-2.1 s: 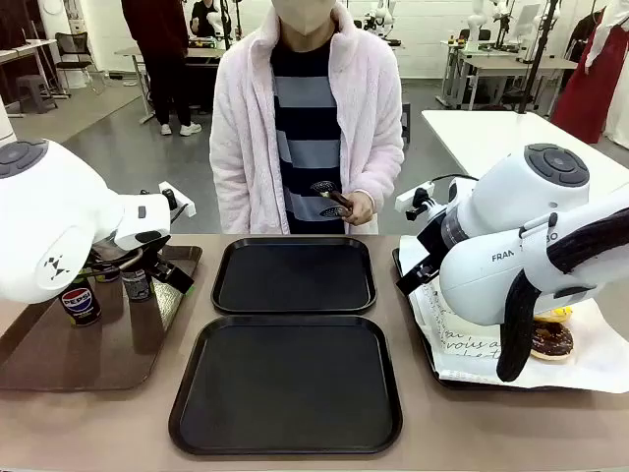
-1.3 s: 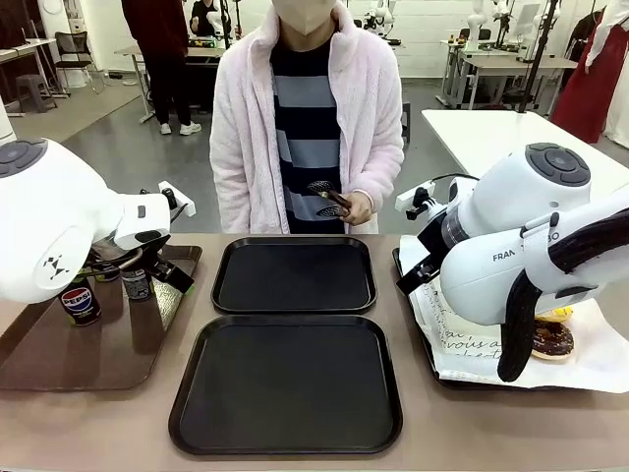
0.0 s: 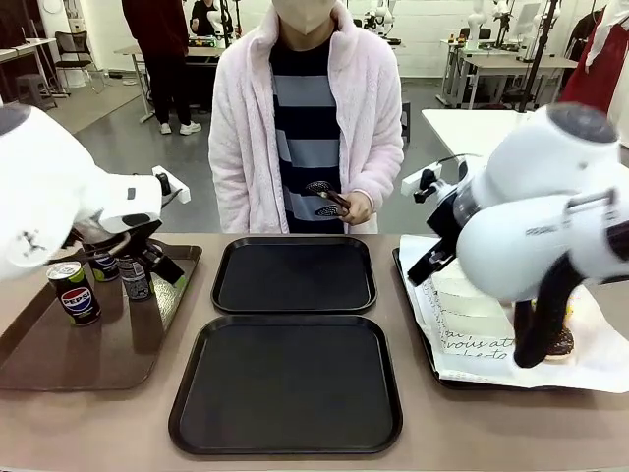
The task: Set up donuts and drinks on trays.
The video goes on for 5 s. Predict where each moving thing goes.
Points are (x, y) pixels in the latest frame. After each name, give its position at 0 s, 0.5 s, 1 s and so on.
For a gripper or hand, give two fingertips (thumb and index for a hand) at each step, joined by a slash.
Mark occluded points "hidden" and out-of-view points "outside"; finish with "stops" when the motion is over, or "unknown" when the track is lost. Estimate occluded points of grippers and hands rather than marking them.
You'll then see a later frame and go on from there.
red-iced donut: hidden (505, 267) (505, 267) (505, 267) (505, 267) (505, 267) (505, 267) (505, 267) (505, 267) (501, 261) (488, 229)
metal tongs: (335, 202) (335, 199) (334, 199) (334, 198) (333, 198) (333, 198) (338, 200) (443, 204) (526, 215) (526, 230) (492, 217)
hand on the left: outside outside outside outside outside outside outside outside outside (267, 235)/(260, 244) (356, 250)/(349, 262)
hand on the right: (342, 198)/(339, 217) (342, 196)/(339, 216) (341, 196)/(338, 215) (341, 195)/(338, 215) (340, 195)/(338, 214) (340, 195)/(338, 214) (348, 196)/(344, 217) (443, 196)/(456, 213) (520, 202)/(545, 210) (523, 216)/(544, 225) (484, 207)/(498, 218)
robot's left gripper: (178, 283)/(147, 259) (124, 282)/(99, 252) (117, 277)/(91, 246) (103, 237)/(85, 239) (28, 181)/(40, 219) outside outside outside outside outside (10, 190)/(6, 228)
robot's right gripper: (447, 257)/(414, 281) (533, 244)/(506, 279) (535, 244)/(508, 279) (546, 262)/(526, 263) outside outside outside outside stops

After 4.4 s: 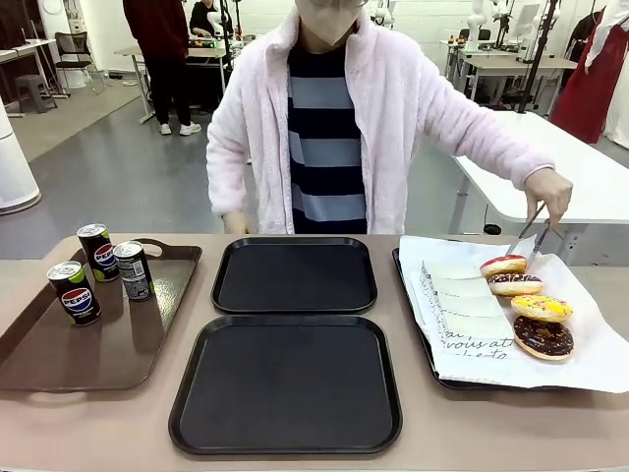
black Pepsi can: (135, 270) (135, 270) (135, 270) (135, 270) (135, 270) (135, 270) (135, 270) (135, 270) (135, 270) (131, 266) (124, 245)
red-iced donut: (504, 267) (490, 236) (477, 204) (413, 193) (318, 203) (301, 228) (332, 271) (334, 277) stops
white paper holder with script: (454, 278) (451, 277) (448, 276) (324, 248) (294, 238) (303, 243) (336, 283) stops
metal tongs: (533, 232) (499, 220) (465, 207) (419, 200) (353, 202) (348, 210) (385, 204) (374, 204) (343, 206) (354, 203) (386, 201)
hand on the left: (250, 232)/(242, 241) (338, 247)/(331, 259) (427, 263)/(421, 276) (306, 229)/(305, 247) (276, 216)/(278, 234) (281, 222)/(286, 239) (313, 265)/(318, 283) (287, 239)/(283, 252) (254, 210)/(247, 216) (265, 205)/(259, 213) (338, 220)/(340, 230)
hand on the right: (531, 217)/(553, 226) (492, 209)/(508, 219) (453, 201)/(462, 212) (424, 198)/(424, 213) (375, 196)/(370, 213) (364, 200)/(358, 216) (378, 200)/(378, 219) (368, 198)/(366, 219) (343, 202)/(339, 222) (352, 201)/(348, 221) (378, 198)/(377, 218)
robot's left gripper: outside outside/(2, 232) (61, 199)/(23, 219) (119, 228)/(72, 239) (143, 232)/(96, 238) (147, 243)/(101, 247) (157, 254)/(113, 257) (156, 259)/(112, 261) (147, 268)/(112, 269) (145, 268)/(118, 268) (135, 239)/(104, 238)

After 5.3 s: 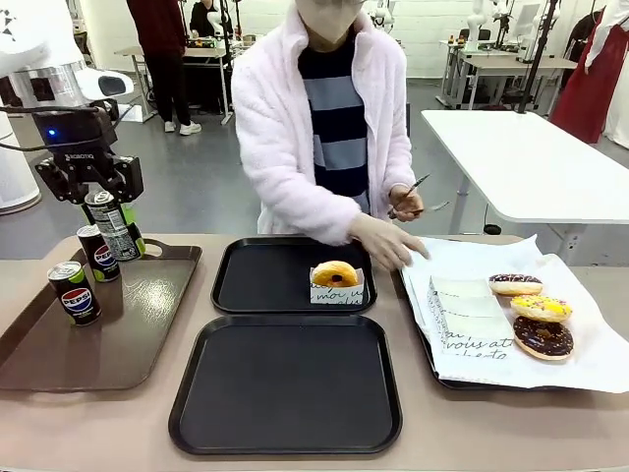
black Pepsi can: (116, 225) (129, 223) (165, 215) (214, 220) (238, 238) (246, 254) (241, 266) (183, 262) (125, 258) (113, 259) (112, 260)
chocolate donut with pink and white sprinkles: (515, 285) (515, 285) (515, 285) (514, 288) (487, 273) (422, 230) (364, 198) (331, 207) (298, 217) (316, 300) (341, 385)
white paper holder with script: (462, 296) (405, 248) (318, 222) (268, 226) (276, 227) (288, 230) (296, 232) (295, 232) (293, 232) (318, 315) (343, 400)
metal tongs: (413, 200) (424, 201) (462, 210) (515, 235) (511, 240) (448, 209) (393, 186) (369, 189) (344, 192) (362, 193) (384, 193)
hand on the left: (416, 248)/(429, 258) (379, 221)/(383, 234) (302, 204)/(301, 222) (250, 206)/(249, 226) (257, 209)/(256, 227) (266, 212)/(266, 230) (274, 215)/(274, 232) (273, 213)/(275, 231) (272, 211)/(275, 229) (294, 288)/(293, 314) (315, 362)/(308, 396)
hand on the right: (399, 195)/(404, 215) (409, 195)/(414, 217) (448, 202)/(463, 220) (503, 224)/(528, 236) (505, 228)/(527, 238) (455, 198)/(468, 210) (411, 176)/(415, 189) (389, 184)/(389, 197) (366, 193)/(363, 205) (366, 191)/(367, 206) (370, 188)/(376, 207)
robot's left gripper: (130, 222)/(99, 222) (129, 232)/(98, 231) (182, 205)/(152, 200) (231, 225)/(205, 216) (252, 241)/(228, 233) (262, 259)/(238, 251) (257, 269)/(234, 261) (141, 258)/(119, 247) (120, 258)/(98, 246) stops

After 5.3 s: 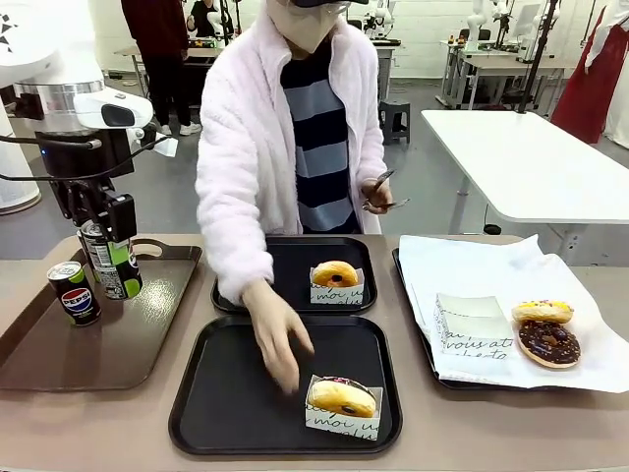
black Pepsi can: (112, 260) (143, 251) (221, 257) (241, 269) (240, 275) stops
yellow-iced donut: (543, 313) (543, 313) (543, 313) (543, 313) (543, 313) (543, 313) (543, 313) (543, 313) (543, 313) (496, 289) (419, 248)
white paper holder with script: (470, 315) (470, 315) (470, 315) (470, 315) (470, 315) (448, 281) (427, 248) (318, 220) (289, 222) stops
metal tongs: (382, 194) (357, 203) (349, 200) (350, 198) (385, 195) (396, 196) (407, 197) (402, 202) (488, 232) (500, 234) (438, 215)
hand on the left: (313, 352)/(296, 386) (255, 216)/(255, 223) (261, 206)/(262, 214) (264, 206)/(261, 215) (311, 206)/(308, 215) (344, 214)/(343, 228) (378, 222)/(378, 240) (299, 204)/(300, 221) (269, 204)/(269, 222) stops
hand on the right: (370, 189)/(375, 208) (353, 202)/(352, 221) (347, 201)/(343, 220) (347, 200)/(344, 219) (376, 193)/(375, 213) (385, 193)/(387, 213) (394, 194)/(398, 213) (392, 200)/(395, 218) (485, 219)/(506, 233) (503, 217)/(524, 229) (449, 199)/(458, 214)
robot's left gripper: (120, 261)/(97, 249) (150, 253)/(129, 241) (228, 259)/(209, 249) (248, 273)/(231, 261) (250, 281)/(228, 266) (253, 279)/(225, 260) (247, 250)/(215, 232) (175, 246)/(140, 232) (120, 281)/(83, 265) (116, 273)/(77, 260) (57, 245)/(4, 243)

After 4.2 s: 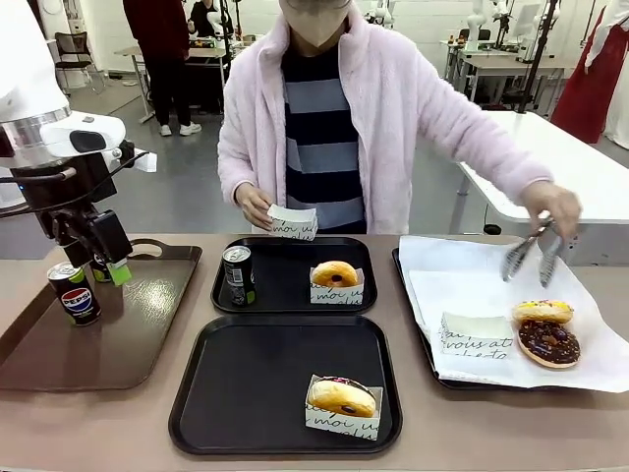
black Pepsi can: (75, 293) (75, 293) (75, 293) (75, 293) (75, 293) (75, 293) (72, 294) (69, 294) (57, 289) (6, 265) (2, 269)
yellow-iced donut: (543, 313) (465, 272) (388, 232) (311, 192) (293, 206) (292, 199) (318, 270) (339, 330) (340, 338) stops
white paper holder with script: (292, 222) (293, 223) (293, 224) (294, 225) (292, 224) (296, 215) (322, 285) (340, 343) (341, 349) stops
metal tongs: (537, 246) (475, 226) (413, 207) (352, 188) (337, 196) (349, 192) (370, 191) (382, 191) (368, 193) (340, 197) (332, 191)
hand on the left: (272, 205)/(272, 221) (273, 205)/(273, 222) (274, 205)/(274, 223) (274, 205)/(275, 223) (272, 202)/(272, 219) (270, 197)/(274, 212) (297, 258)/(298, 282) (320, 296)/(313, 326) (296, 224)/(295, 239) (251, 203)/(249, 210) (247, 203)/(247, 209)
hand on the right: (536, 227)/(564, 237) (481, 210)/(498, 223) (427, 192)/(432, 209) (372, 175)/(366, 195) (354, 180)/(348, 200) (359, 193)/(354, 212) (374, 193)/(372, 213) (382, 191)/(382, 212) (371, 194)/(369, 215) (343, 196)/(342, 218) (337, 190)/(336, 211)
robot's left gripper: (121, 281)/(85, 265) (95, 255)/(51, 248) (46, 251)/outside (46, 247)/outside (77, 267)/(24, 266) (90, 279)/(40, 280) (79, 290)/(59, 291) (70, 291)/(67, 291) (72, 283)/(39, 284) (12, 253)/outside (6, 256)/outside

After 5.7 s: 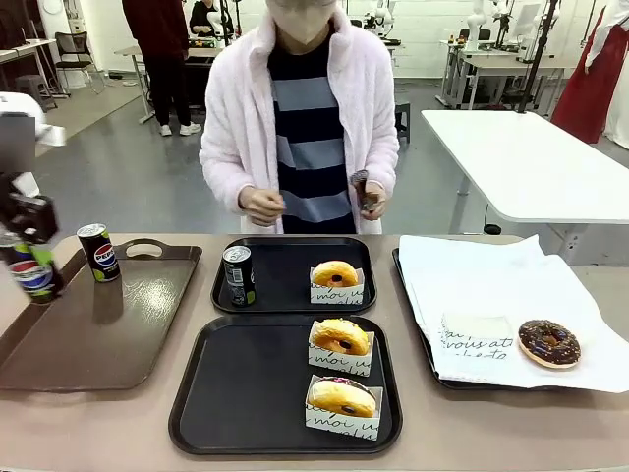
black Pepsi can: (30, 267) (166, 285) (239, 306) (244, 313) (249, 321) (251, 329) (249, 338) stops
chocolate donut with colourful sprinkles: (549, 344) (549, 344) (549, 344) (549, 344) (549, 344) (550, 347) (535, 331) (453, 218) (319, 172) (298, 195) (321, 219)
white paper holder with script: (478, 336) (478, 336) (471, 314) (403, 271) (335, 229) (294, 203) (292, 202) (298, 210) (300, 210) (297, 208) (321, 231)
metal tongs: (365, 193) (404, 195) (413, 195) (450, 227) (488, 260) (516, 284) (514, 280) (439, 210) (354, 175) (349, 184) (384, 197)
hand on the left: (284, 204)/(281, 211) (420, 256)/(435, 263) (449, 288)/(439, 300) (381, 250)/(374, 264) (313, 212)/(309, 228) (272, 188)/(270, 205) (271, 186)/(269, 202) (275, 194)/(274, 208) (278, 195)/(278, 211) (275, 195)/(276, 209) (299, 220)/(303, 234)
hand on the right: (365, 192)/(365, 214) (395, 190)/(399, 209) (398, 189)/(404, 208) (430, 217)/(443, 232) (462, 245)/(481, 256) (488, 266)/(509, 275) (487, 263)/(506, 273) (419, 206)/(433, 212) (382, 178)/(379, 192) (371, 176)/(370, 192) (380, 187)/(383, 206)
robot's left gripper: (42, 260)/(4, 256) (179, 287)/(149, 271) (251, 309)/(226, 292) (255, 311)/(230, 295) (260, 314)/(235, 299) (262, 340)/(237, 327) (264, 341)/(234, 324) (267, 348)/(231, 327) (269, 349)/(230, 327) (254, 342)/(213, 322) (185, 366)/(144, 340)

